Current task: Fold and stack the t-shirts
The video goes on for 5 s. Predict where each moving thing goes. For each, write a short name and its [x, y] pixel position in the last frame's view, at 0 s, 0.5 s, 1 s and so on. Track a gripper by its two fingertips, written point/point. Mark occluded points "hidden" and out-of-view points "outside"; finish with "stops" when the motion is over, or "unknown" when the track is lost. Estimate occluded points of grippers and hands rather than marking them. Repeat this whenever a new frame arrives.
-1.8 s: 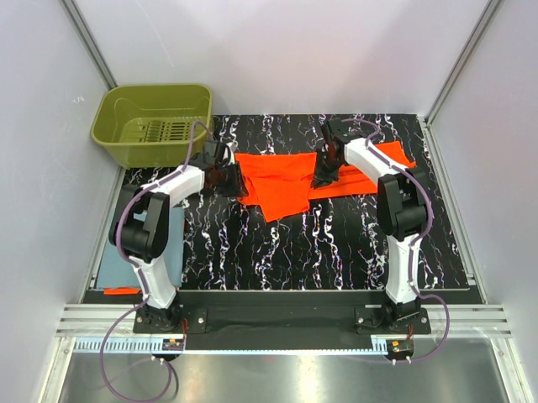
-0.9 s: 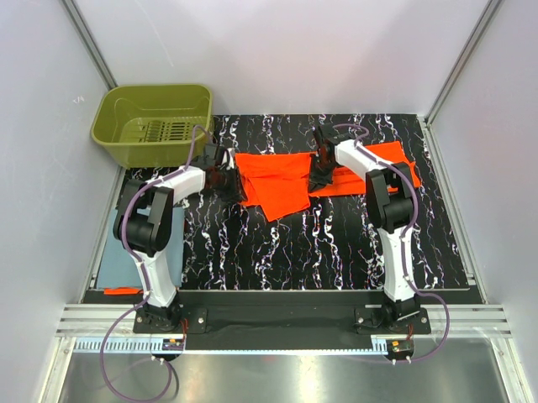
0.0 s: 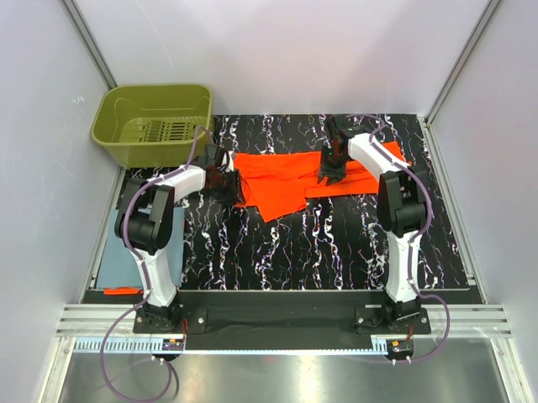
orange t-shirt: [315, 176] [314, 177] [314, 187] [311, 197] [312, 198] [313, 198] [313, 198] [314, 197] [318, 196] stops
robot's left gripper: [237, 203]/[244, 202] [240, 193]/[251, 192] [236, 205]/[246, 203] [230, 215]/[241, 213] [228, 217]/[239, 215] [232, 221]/[247, 217] [245, 247]/[255, 241] [255, 235]/[255, 235] [268, 179]/[268, 179] [260, 173]/[260, 173] [267, 167]/[267, 167]
robot's right gripper: [319, 183]/[327, 185] [349, 184]/[357, 187] [351, 201]/[363, 205] [372, 200]/[388, 207] [405, 211]/[412, 215] [386, 193]/[402, 205] [354, 199]/[371, 210] [351, 198]/[367, 209] [347, 197]/[362, 208] [335, 190]/[348, 203] [317, 172]/[328, 182]

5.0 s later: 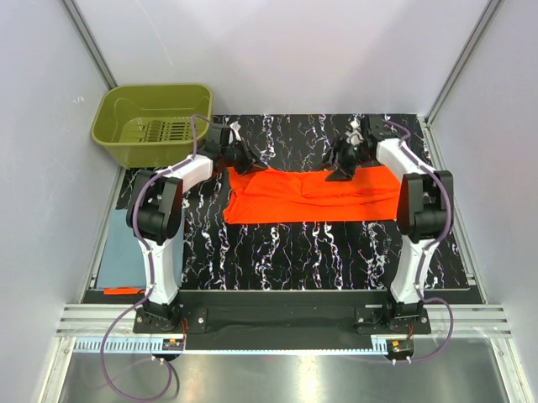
robot's left gripper: [266, 167]/[266, 167] [263, 164]/[263, 164] [263, 164]/[263, 164] [264, 162]/[264, 162] [262, 165]/[262, 165] [263, 165]/[263, 165] [264, 174]/[264, 174] [266, 189]/[267, 188] [259, 198]/[266, 194] [265, 192]/[269, 189] [263, 193]/[266, 190]
robot's right gripper: [315, 171]/[325, 180] [299, 174]/[307, 180] [292, 182]/[301, 188] [297, 180]/[297, 180] [301, 180]/[301, 180] [302, 178]/[302, 178] [302, 181]/[305, 182] [319, 164]/[333, 172] [327, 174]/[338, 182] [291, 176]/[292, 177] [288, 182]/[288, 182]

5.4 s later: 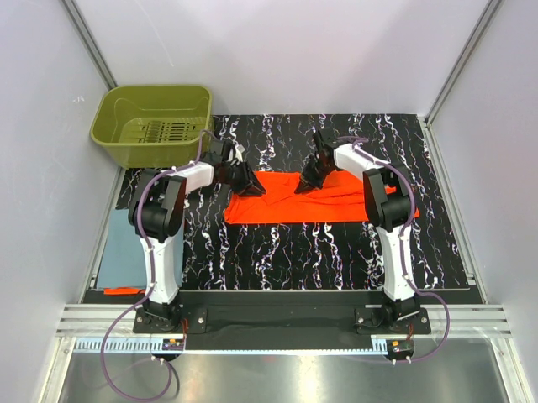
robot's left gripper: [261, 194]/[265, 191] [258, 197]/[262, 194] [264, 186]/[268, 184] [270, 198]/[275, 195] [269, 201]/[273, 199] [266, 202]/[270, 200] [264, 204]/[268, 201] [259, 205]/[263, 203] [257, 205]/[261, 203] [255, 206]/[259, 204] [254, 200]/[260, 197]
robot's right gripper: [296, 193]/[296, 193] [303, 187]/[306, 189] [334, 171]/[342, 177] [330, 207]/[344, 212] [332, 203]/[344, 207] [335, 182]/[348, 185] [357, 184]/[373, 189] [368, 197]/[383, 203] [387, 189]/[401, 196] [398, 188]/[415, 198] [334, 165]/[344, 168]

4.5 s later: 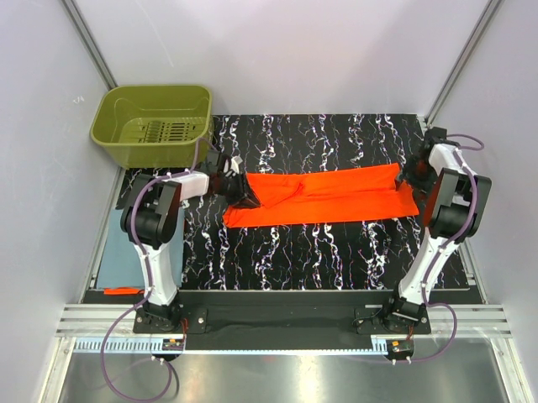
robot's left gripper: [255, 206]/[259, 204] [254, 201]/[260, 198] [254, 199]/[260, 196] [254, 199]/[260, 196] [249, 205]/[254, 202] [248, 205]/[254, 202] [248, 205]/[254, 202] [248, 193]/[253, 191] [251, 177]/[272, 171] [257, 193]/[277, 179] [256, 178]/[275, 168]
robot's right gripper: [398, 190]/[415, 200] [338, 164]/[349, 167] [329, 187]/[332, 188] [330, 194]/[336, 196] [335, 192]/[343, 193] [345, 185]/[357, 188] [357, 189]/[368, 193] [360, 191]/[372, 196] [358, 182]/[382, 194] [344, 188]/[370, 197] [337, 195]/[363, 200]

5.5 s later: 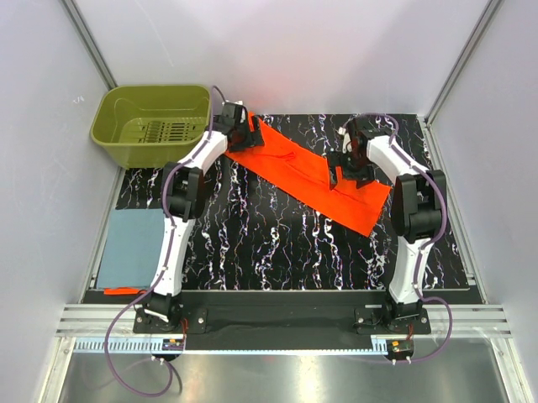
orange t-shirt: [308, 175] [313, 172] [309, 186] [291, 204] [286, 204] stops
robot's left gripper: [244, 149]/[263, 144] [255, 140]/[270, 133] [262, 138]/[276, 130] [258, 135]/[273, 127] [243, 162]/[258, 156] [268, 189]/[273, 187] [272, 182]/[274, 181] [280, 183]/[281, 182] [275, 172]/[278, 168] [257, 191]/[267, 185] [251, 265]/[267, 261]
robot's right gripper: [332, 189]/[356, 188] [329, 194]/[352, 190] [319, 212]/[345, 214] [282, 229]/[307, 239] [268, 217]/[294, 226] [310, 184]/[314, 185] [299, 178]/[299, 178] [290, 186]/[290, 186] [290, 197]/[290, 197] [282, 197]/[287, 201] [310, 246]/[324, 253]

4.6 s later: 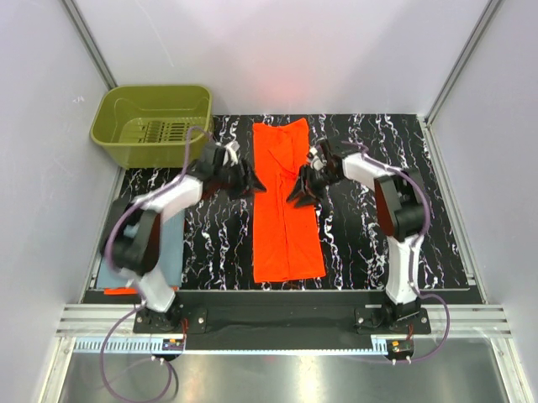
orange t-shirt: [286, 204] [286, 204] [286, 204] [286, 204] [286, 204] [287, 207] [286, 196] [284, 176] stops
robot's left gripper: [253, 195]/[265, 190] [250, 269]/[266, 264] [252, 276]/[264, 268] [256, 280]/[263, 275] [256, 279]/[256, 279] [253, 283]/[253, 283] [253, 218]/[253, 218] [258, 177]/[258, 177] [258, 175]/[259, 174] [244, 167]/[254, 163] [275, 185]/[278, 183]
robot's right gripper: [287, 202]/[294, 207] [314, 255]/[328, 262] [316, 269]/[328, 278] [316, 267]/[325, 274] [322, 271]/[322, 271] [325, 279]/[325, 279] [312, 224]/[312, 224] [310, 176]/[310, 176] [315, 182]/[315, 182] [324, 167]/[332, 173] [288, 180]/[288, 180]

